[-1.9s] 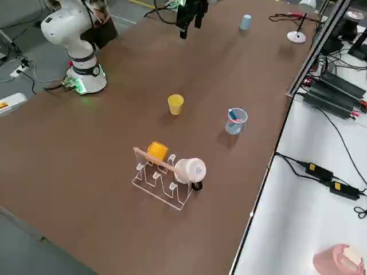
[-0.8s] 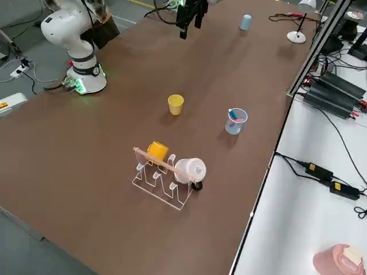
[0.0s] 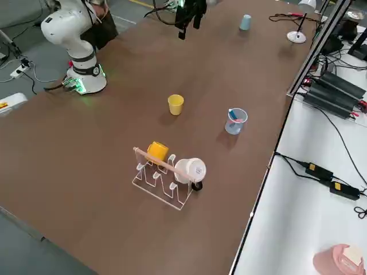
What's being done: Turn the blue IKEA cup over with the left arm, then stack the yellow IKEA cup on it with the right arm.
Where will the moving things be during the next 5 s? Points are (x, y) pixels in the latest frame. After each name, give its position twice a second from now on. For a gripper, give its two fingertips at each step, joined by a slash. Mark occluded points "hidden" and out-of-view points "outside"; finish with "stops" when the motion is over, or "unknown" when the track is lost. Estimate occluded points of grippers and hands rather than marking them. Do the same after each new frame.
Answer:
light blue plastic cup: (245, 22) (245, 22) (245, 22) (245, 22) (245, 22) (245, 23) (245, 23) (246, 23) (247, 23) (247, 22) (254, 11)
robot's left gripper: outside outside outside outside/(260, 4) (242, 12)/(252, 17) (245, 17)/(255, 21) (243, 21)/(253, 25) (241, 22)/(251, 27) (240, 24)/(249, 29) (242, 24)/(250, 27) (250, 9)/(258, 14)
robot's right gripper: (182, 38)/(195, 28) (174, 50)/(187, 40) (173, 74)/(185, 63) (171, 85)/(182, 74) (169, 92)/(178, 81) (169, 99)/(177, 88) (167, 105)/(176, 95) (168, 112)/(177, 101) (168, 115)/(177, 104) (170, 113)/(178, 103) (171, 113)/(176, 107)

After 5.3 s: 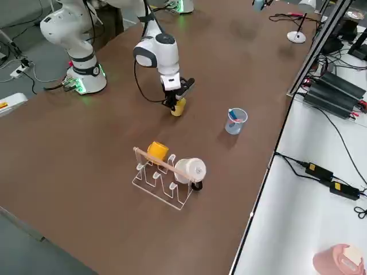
light blue plastic cup: (259, 4) (254, 3) (250, 2) (239, 11) (225, 28) (213, 41) (208, 48) (208, 50) stops
yellow plastic cup: (178, 107) (179, 103) (179, 100) (182, 97) (187, 94) (190, 92) (190, 92) (193, 91) (196, 89) (203, 81) (212, 72)
robot's left gripper: (253, 5)/(261, 9) outside outside (234, 16)/(239, 21) (225, 31)/(229, 37) (213, 44)/(216, 49) (209, 47)/(213, 53) (210, 46)/(213, 53) (210, 42)/(214, 48) (213, 31)/(218, 37) (229, 14)/(235, 18)
robot's right gripper: (174, 110)/(175, 110) (173, 108)/(174, 108) (175, 102)/(175, 102) (177, 100)/(178, 100) (183, 97)/(184, 96) (185, 96)/(186, 95) (185, 96)/(186, 95) (185, 96)/(186, 95) (189, 94)/(189, 93) (202, 86)/(202, 86) (205, 83)/(205, 83)

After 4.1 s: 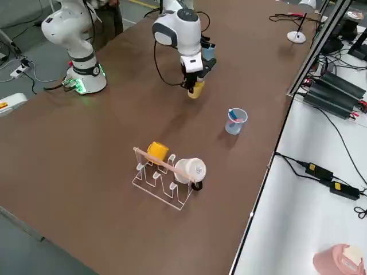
yellow plastic cup: (196, 89) (205, 79) (214, 70) (223, 60) (219, 44) (215, 38) (213, 39) (211, 41) (210, 44) (210, 48) (209, 50)
robot's left gripper: (210, 40)/(215, 46) (216, 28)/(221, 34) (235, 10)/(242, 12) outside outside outside outside outside outside stops
robot's right gripper: (192, 92)/(193, 91) (201, 87)/(202, 86) (209, 80)/(209, 79) (219, 63)/(220, 62) (216, 44)/(216, 43) (211, 39)/(211, 39) (207, 39)/(208, 39) (207, 42)/(208, 42) (208, 44)/(208, 44) (208, 46)/(211, 44) (206, 48)/(216, 42)

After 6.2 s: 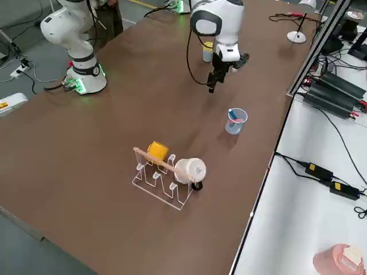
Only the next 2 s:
robot's right gripper: (212, 91)/(221, 82) (187, 75)/(201, 64) (187, 57)/(204, 46) (190, 43)/(207, 34) (190, 36)/(208, 27)

